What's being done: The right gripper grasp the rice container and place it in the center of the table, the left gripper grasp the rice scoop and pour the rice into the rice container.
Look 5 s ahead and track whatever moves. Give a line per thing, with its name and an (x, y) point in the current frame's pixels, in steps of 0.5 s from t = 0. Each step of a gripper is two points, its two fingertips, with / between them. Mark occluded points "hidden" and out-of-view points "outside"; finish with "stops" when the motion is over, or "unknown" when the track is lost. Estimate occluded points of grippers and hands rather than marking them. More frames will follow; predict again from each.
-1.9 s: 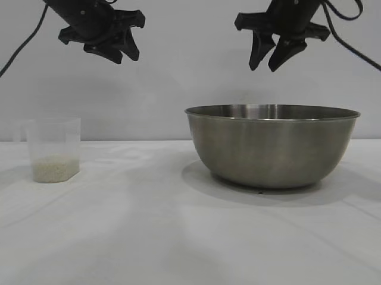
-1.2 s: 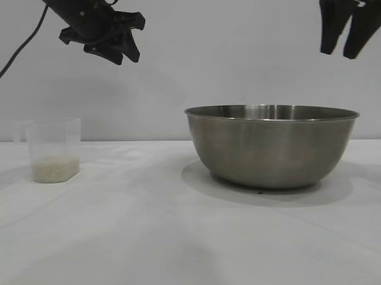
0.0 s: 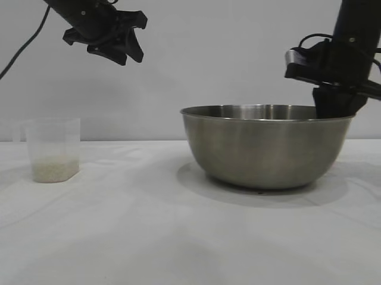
stainless steel bowl: (267, 147) (232, 150) (216, 151) stops
robot's left gripper: (129, 61)/(139, 59) (129, 61)/(139, 59) (129, 61)/(139, 59) (129, 61)/(139, 59) (129, 61)/(139, 59) (129, 56)/(139, 54) (130, 53)/(139, 51) (131, 53)/(141, 51) (132, 23)/(142, 20) (87, 8)/(98, 7) outside
robot's right gripper: (321, 141)/(321, 141) (272, 143)/(272, 143) (252, 111)/(277, 119) (269, 66)/(294, 70) (339, 52)/(362, 52) outside outside stops

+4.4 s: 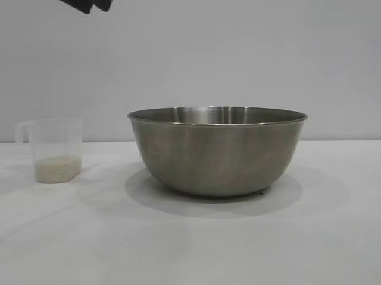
clear plastic measuring cup: (52, 150) (52, 150) (52, 150) (52, 150) (52, 150) (52, 150) (52, 150) (52, 150) (52, 150) (58, 150) (68, 147)
robot's left gripper: (93, 8)/(104, 6) outside outside outside outside outside outside outside outside/(14, 157) (17, 146)/(32, 147) (52, 129)/(52, 129)

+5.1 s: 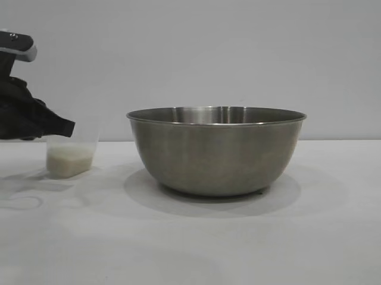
clear plastic measuring cup: (70, 146) (117, 42) (170, 52) (181, 54) (173, 48) (134, 77) (88, 117) (61, 152) stops
robot's left gripper: (54, 126)/(54, 126) (109, 11)/(109, 11) (194, 23)/(194, 23) (213, 28)/(213, 28) (208, 22)/(208, 22) (108, 30)/(108, 30) (45, 102)/(45, 102) (40, 153)/(40, 153) (6, 148)/(23, 150) outside/(15, 20) outside

